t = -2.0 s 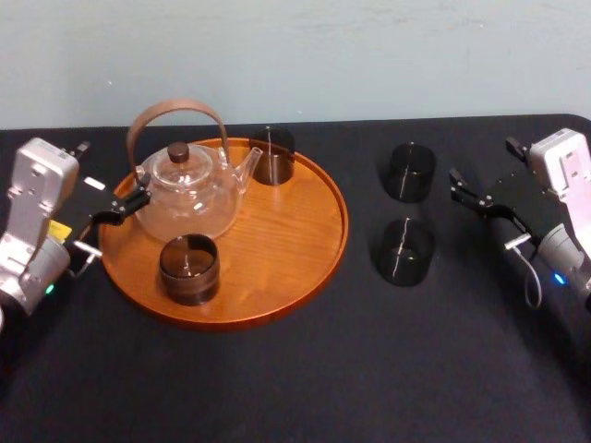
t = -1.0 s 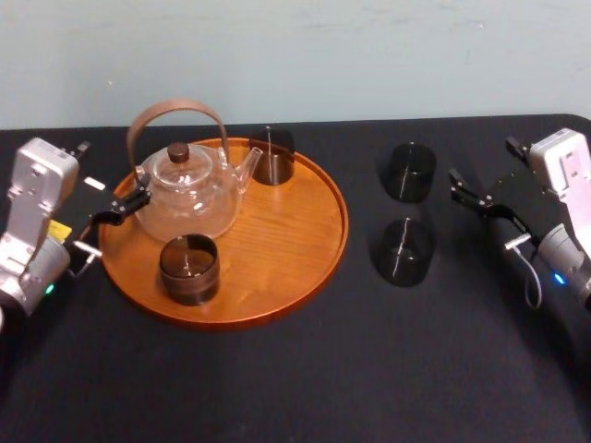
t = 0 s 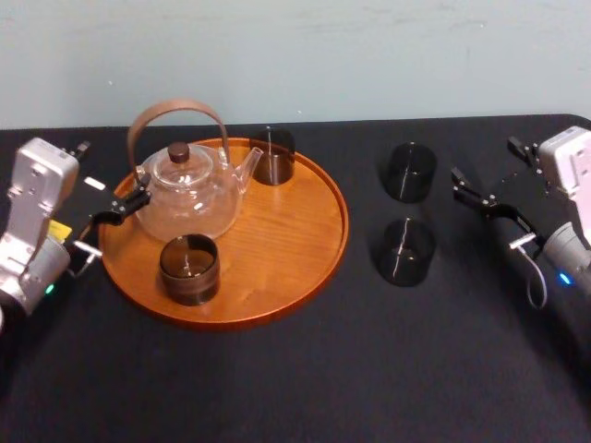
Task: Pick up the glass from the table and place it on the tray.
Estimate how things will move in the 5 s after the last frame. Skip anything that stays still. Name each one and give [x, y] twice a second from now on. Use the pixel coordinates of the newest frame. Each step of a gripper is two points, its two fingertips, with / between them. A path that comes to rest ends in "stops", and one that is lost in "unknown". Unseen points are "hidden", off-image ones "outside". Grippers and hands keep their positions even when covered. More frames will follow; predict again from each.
smoky glass cup: [405, 252] [405, 252] [405, 252] [405, 252] [405, 252] [405, 252] [403, 251] [402, 250] [399, 248] [398, 247] [380, 230]
robot's right gripper: [458, 174]/[510, 148] [454, 190]/[506, 158] [422, 229]/[470, 194] [400, 252]/[445, 216] [404, 258]/[449, 225] [396, 268]/[439, 235] [391, 274]/[433, 242] [382, 264]/[422, 232] [373, 258]/[412, 229] [375, 257]/[411, 230] [360, 244]/[395, 216]

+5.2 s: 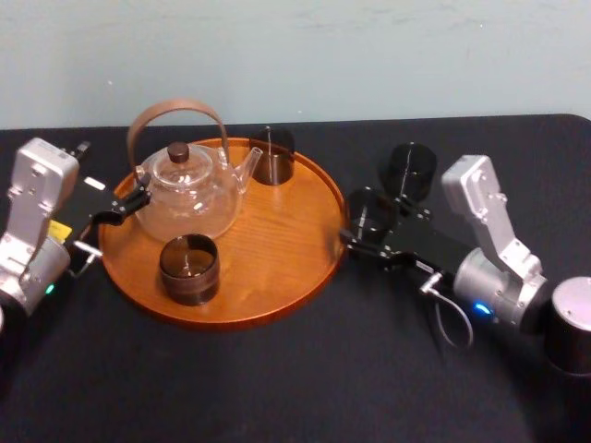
smoky glass cup: [370, 221] [326, 213] [299, 215] [278, 227] [259, 241] [259, 246] stops
robot's right gripper: [342, 233]/[378, 203] [301, 228]/[335, 195] [274, 230]/[308, 195] [250, 241]/[282, 205] [237, 258]/[268, 221] [238, 262]/[269, 225] [235, 265]/[266, 229] [235, 270]/[269, 229] [246, 276]/[280, 235] [288, 285]/[324, 245] [367, 249]/[408, 217]

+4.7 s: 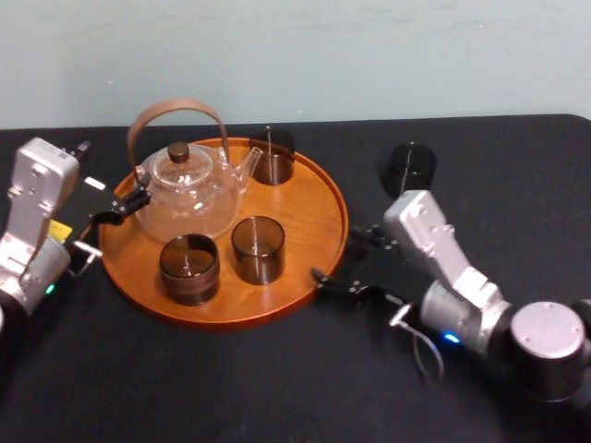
robot's right gripper: [315, 273]/[353, 236] [397, 234]/[441, 206] [421, 206]/[466, 185] [412, 199]/[455, 179] [403, 190]/[446, 169] [394, 182]/[436, 161] [390, 180]/[431, 159] stops

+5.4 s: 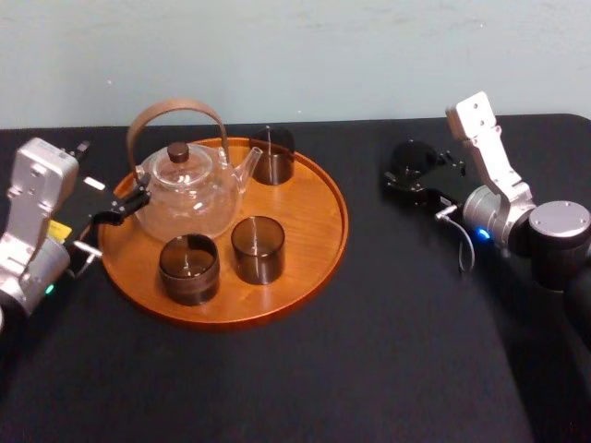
smoky glass cup: [411, 170] [413, 172] [410, 171] [403, 168] [378, 168] [352, 168] [337, 170] [322, 172] [309, 176] [301, 186] [298, 191]
robot's right gripper: [391, 179]/[429, 161] [393, 184]/[432, 162] [391, 191]/[430, 165] [382, 183]/[421, 155] [357, 182]/[396, 153] [332, 185]/[369, 154] [315, 183]/[351, 152] [300, 185]/[336, 154] [287, 193]/[321, 161] [283, 204]/[316, 172] [282, 207]/[315, 176]

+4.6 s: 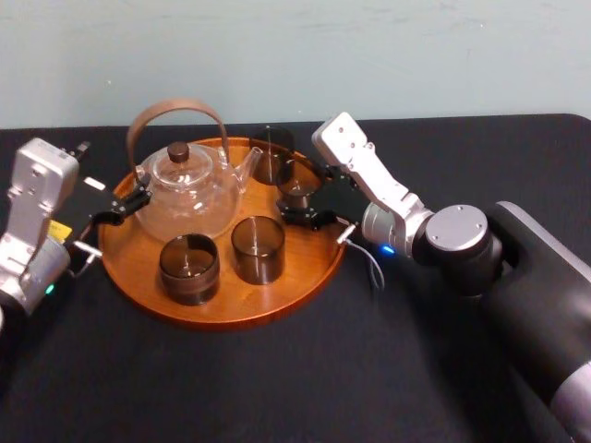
smoky glass cup: [299, 188] [298, 192] [298, 192] [301, 193] [315, 198] stops
robot's right gripper: [282, 205]/[316, 173] [281, 208]/[315, 177] [281, 209]/[314, 177] [282, 210]/[318, 176] [301, 220]/[336, 186] [300, 218]/[335, 184] [301, 219]/[337, 184] [313, 223]/[349, 189] [331, 223]/[369, 187] [384, 205]/[427, 172] [426, 187]/[473, 160]

